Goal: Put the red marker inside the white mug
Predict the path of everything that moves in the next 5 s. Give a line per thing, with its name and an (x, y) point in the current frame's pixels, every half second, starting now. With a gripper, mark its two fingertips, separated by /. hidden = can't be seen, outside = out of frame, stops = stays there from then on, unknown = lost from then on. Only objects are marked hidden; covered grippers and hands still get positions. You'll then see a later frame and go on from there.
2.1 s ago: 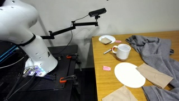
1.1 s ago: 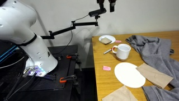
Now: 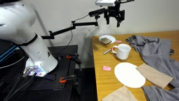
gripper: (118, 27)/(108, 24) (115, 31)/(107, 28) (116, 35)/(108, 31) (115, 40)/(107, 36) (113, 43)/(106, 39) (114, 46)/(106, 42) (115, 48)/(108, 44) (116, 49)/(108, 45) (116, 50)/(108, 46) (113, 50)/(109, 48) (113, 49)/(111, 48)

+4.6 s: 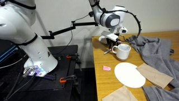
gray marker with red cap: (109, 51) (110, 50) (114, 42) (117, 29) (124, 20) (128, 17) (130, 20) (132, 24) (133, 19) (131, 18) (129, 19)
gripper: (113, 50)/(110, 48) (114, 49)/(112, 48) (118, 41)/(116, 40) (123, 29)/(121, 29) (132, 19)/(129, 18) (134, 17)/(132, 17) (137, 22)/(134, 21) (136, 22)/(133, 22) (135, 16)/(132, 16) (132, 13)/(129, 13) (130, 11)/(127, 11)

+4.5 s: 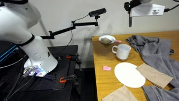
gray marker with red cap: (131, 17) (129, 19) (127, 20) (127, 21) (128, 21) (127, 24) (125, 28) (123, 32) (125, 37) (126, 41) hidden
gripper: (132, 13)/(129, 13) (130, 11)/(127, 11) (128, 14)/(125, 14) (128, 15)/(125, 15) (129, 16)/(126, 16) (127, 18)/(124, 18) (125, 24)/(122, 24) (125, 28)/(122, 28) (126, 33)/(123, 33) (128, 37)/(125, 37) (126, 41)/(123, 40)

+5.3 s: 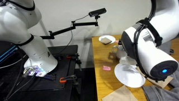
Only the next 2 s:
gripper: (129, 41)/(121, 40) (133, 37)/(121, 37) (134, 21)/(120, 23) (133, 3)/(118, 7) outside

